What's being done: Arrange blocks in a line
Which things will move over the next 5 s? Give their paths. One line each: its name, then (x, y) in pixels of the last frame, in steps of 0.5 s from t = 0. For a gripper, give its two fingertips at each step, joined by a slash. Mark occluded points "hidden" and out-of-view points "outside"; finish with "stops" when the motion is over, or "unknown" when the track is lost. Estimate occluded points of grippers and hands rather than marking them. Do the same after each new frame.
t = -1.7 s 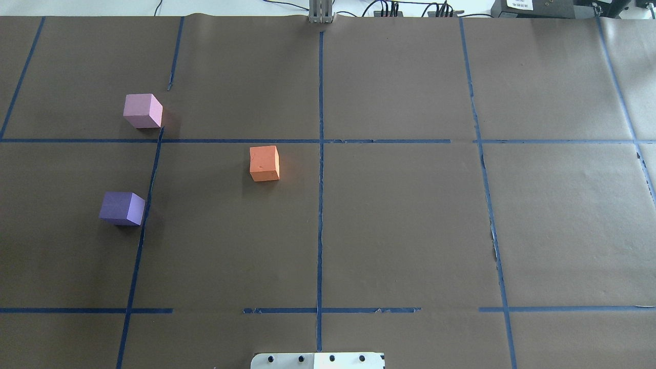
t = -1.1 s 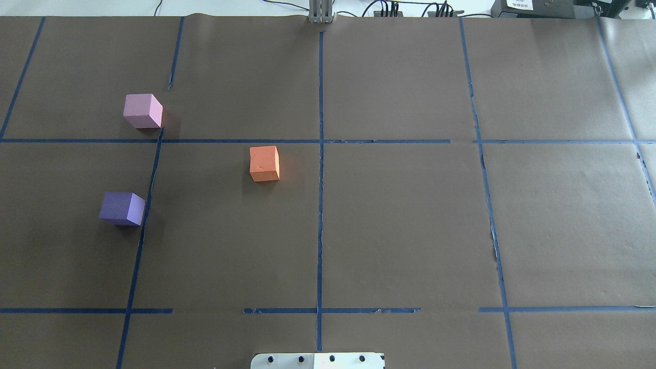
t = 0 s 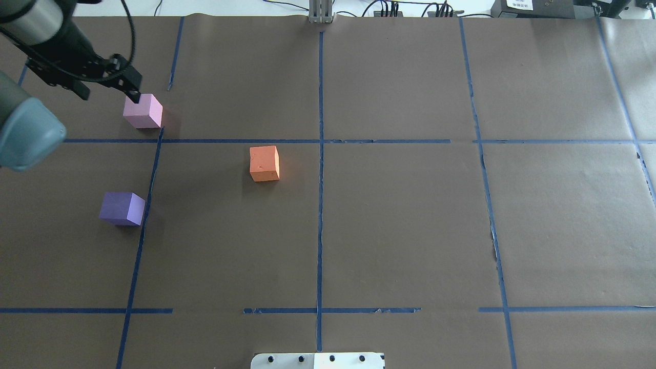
orange block: (264, 163) (264, 163) (264, 163) (264, 163) (264, 163) (265, 163) (259, 159) (231, 146) (176, 138) (144, 149) (133, 160)
robot's left gripper: (89, 97)/(136, 101) (184, 146)/(227, 146) (227, 158)/(268, 159) (236, 158)/(274, 159) (242, 159)/(279, 159) (247, 163)/(283, 162) (252, 160)/(274, 159) (225, 146)/(249, 145) (162, 134)/(186, 135) (132, 147)/(154, 147) (124, 159)/(145, 159)

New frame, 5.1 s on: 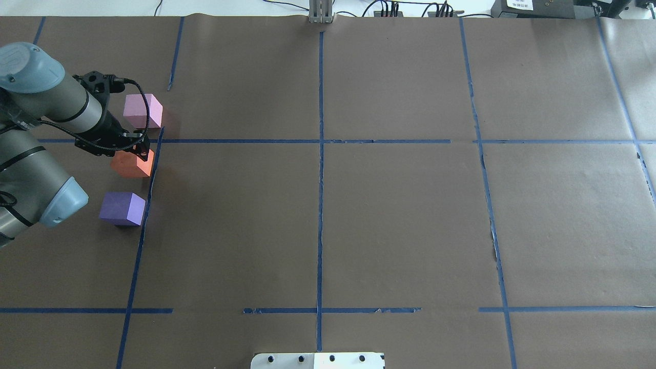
robot's left gripper: (124, 160)/(145, 159) (123, 160)/(144, 160) (122, 161)/(143, 160) (121, 161)/(142, 161) (111, 158)/(147, 158) (108, 150)/(146, 149) (74, 104)/(118, 106) outside outside outside outside

